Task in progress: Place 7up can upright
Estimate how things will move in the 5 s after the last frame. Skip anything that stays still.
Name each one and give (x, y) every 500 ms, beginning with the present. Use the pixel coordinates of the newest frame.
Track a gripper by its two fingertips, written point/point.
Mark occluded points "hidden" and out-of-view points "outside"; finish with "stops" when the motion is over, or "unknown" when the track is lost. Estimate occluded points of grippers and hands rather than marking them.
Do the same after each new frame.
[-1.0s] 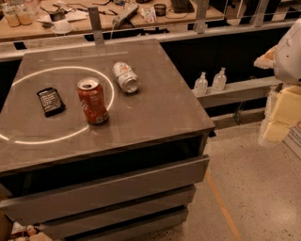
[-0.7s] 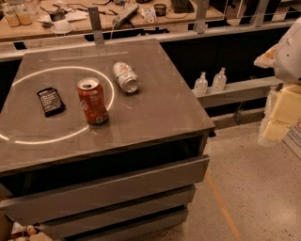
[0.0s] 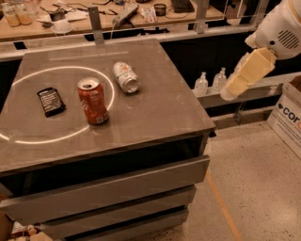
silver 7up can: (126, 77) (126, 77) (126, 77) (126, 77) (126, 77) (126, 77) (126, 77) (126, 77) (126, 77) (126, 73) (125, 61)
robot gripper with yellow fingers: (225, 96)/(247, 41) (195, 70)/(231, 43) (181, 60)/(227, 50) (168, 58)/(213, 48) (142, 56)/(189, 47) (120, 60)/(168, 51) (105, 63)/(155, 53) (105, 70)/(149, 60) (105, 77)/(143, 66) (112, 77)/(132, 67) (111, 63)/(124, 52)

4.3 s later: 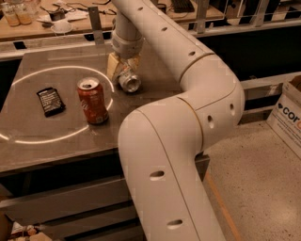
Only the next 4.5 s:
silver 7up can: (127, 77) (125, 65) (123, 53) (123, 44) (121, 46) (123, 55) (124, 62) (125, 68) (128, 71) (128, 71)
robot gripper with yellow fingers: (112, 81)/(135, 72) (111, 68)/(127, 57) (110, 54)/(119, 42) (111, 44)/(116, 32) (109, 47)/(113, 33) (112, 56)/(116, 42) (114, 64)/(119, 49) (117, 70)/(122, 55) (119, 73)/(125, 59) (120, 88)/(141, 57)

